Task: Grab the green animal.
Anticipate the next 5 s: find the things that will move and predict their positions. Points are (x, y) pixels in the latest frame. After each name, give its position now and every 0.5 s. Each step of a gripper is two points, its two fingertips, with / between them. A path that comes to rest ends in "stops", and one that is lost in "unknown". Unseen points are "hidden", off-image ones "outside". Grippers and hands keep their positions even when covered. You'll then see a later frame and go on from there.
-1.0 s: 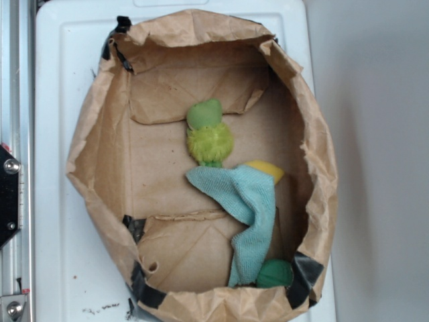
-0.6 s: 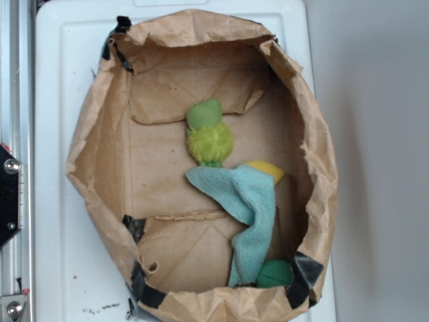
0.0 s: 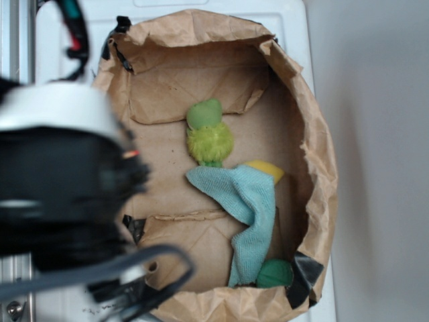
black robot gripper: (94, 151)/(111, 248) (170, 120)/(208, 201) (190, 116)/(239, 180) (197, 113)/(242, 177) (204, 111)/(245, 174) (203, 102)/(244, 158) (202, 94)/(243, 141) (201, 86)/(242, 124) (196, 101)/(235, 134) (191, 122)/(228, 153) (191, 148)/(226, 178)

